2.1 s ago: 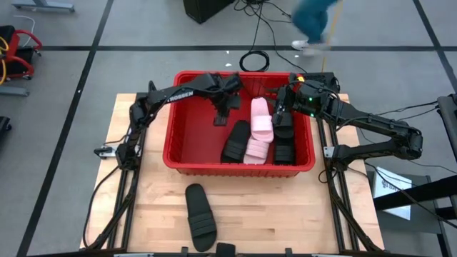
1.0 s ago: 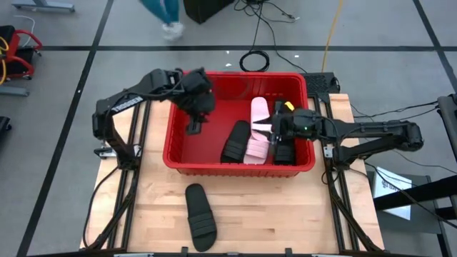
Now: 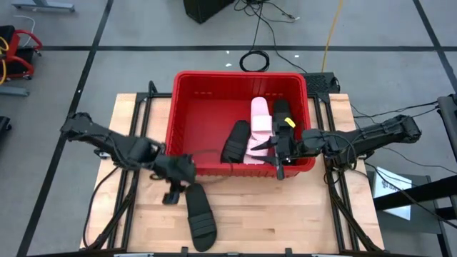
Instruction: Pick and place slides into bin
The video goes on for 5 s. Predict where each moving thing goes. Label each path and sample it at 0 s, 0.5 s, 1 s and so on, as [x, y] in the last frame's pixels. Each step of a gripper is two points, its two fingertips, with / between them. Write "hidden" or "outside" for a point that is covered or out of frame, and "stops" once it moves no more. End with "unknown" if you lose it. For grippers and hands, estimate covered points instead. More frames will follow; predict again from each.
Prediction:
black slide sandal: [201, 217] [201, 217] [201, 217] [202, 219] [204, 223] [205, 221] [205, 219] [201, 169] [204, 122] [212, 102] [221, 100]
robot's left gripper: [194, 185]/[193, 192] [194, 207]/[193, 214] [196, 215]/[196, 221] [201, 225]/[200, 230] [202, 230]/[201, 234] [201, 238]/[201, 238] [196, 232]/[196, 232] [194, 177]/[194, 177] [202, 128]/[202, 129] [214, 105]/[214, 105] [224, 110]/[224, 110]
robot's right gripper: [251, 156]/[251, 149] [249, 166]/[248, 159] [251, 176]/[250, 170] [254, 183]/[252, 176] [253, 181]/[252, 174] [253, 181]/[252, 174] [252, 181]/[251, 174] [251, 171]/[250, 164] [253, 134]/[255, 128] [262, 111]/[264, 106] [262, 104]/[264, 99]

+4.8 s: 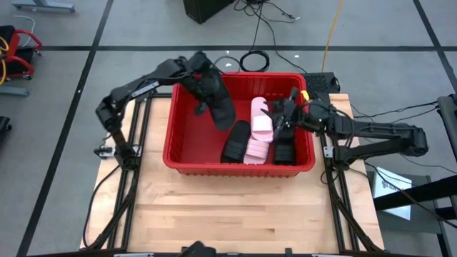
black slide sandal: [217, 97] [226, 103] [233, 109] [237, 114] [239, 120] [240, 122] [241, 122] [241, 124] [241, 127] stops
red plastic bin: [239, 123] [239, 123] [239, 123] [239, 124] [241, 128] [241, 130] [241, 130] [242, 132] [243, 134] stops
black slide sandal: [236, 142] [236, 142] [236, 142] [236, 143] [237, 149] [237, 151] [237, 151] [237, 154] [238, 157] stops
robot's left gripper: [219, 107]/[219, 107] [228, 113]/[228, 113] [233, 115]/[233, 115] [236, 122]/[236, 122] [238, 128]/[238, 129] [240, 123]/[239, 126] [241, 112]/[240, 119] [241, 113]/[241, 120] [241, 119]/[241, 127] [248, 111]/[248, 119] [242, 120]/[242, 127]

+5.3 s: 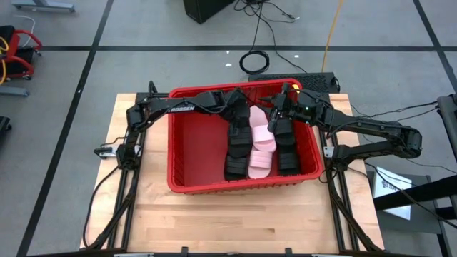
robot's left gripper: [244, 118]/[244, 124] [241, 108]/[242, 115] [236, 93]/[237, 100] [231, 95]/[232, 103] [229, 117]/[229, 126] [230, 144]/[230, 153] [220, 151]/[219, 160] [204, 150]/[202, 159] [194, 142]/[193, 150] [186, 138]/[185, 147] [181, 139]/[180, 148]
robot's right gripper: [256, 103]/[258, 98] [256, 103]/[258, 98] [255, 101]/[257, 96] [255, 111]/[256, 106] [257, 121]/[258, 115] [258, 129]/[258, 124] [262, 146]/[261, 140] [269, 144]/[267, 138] [282, 143]/[280, 136] [297, 142]/[296, 136] [299, 144]/[297, 138]

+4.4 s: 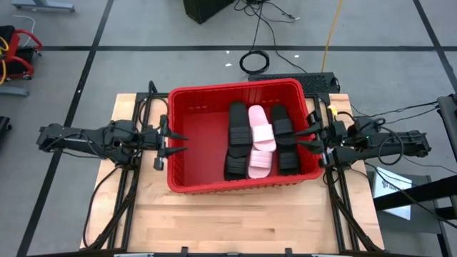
robot's left gripper: [188, 138]/[187, 147] [182, 139]/[181, 148] [173, 136]/[172, 144] [166, 137]/[165, 145] [172, 142]/[171, 150] [175, 145]/[174, 153] stops
robot's right gripper: [295, 142]/[294, 135] [299, 143]/[297, 138] [311, 148]/[308, 142] [312, 147]/[310, 141] [305, 149]/[303, 143] [298, 152]/[297, 147] [293, 155]/[292, 149] stops

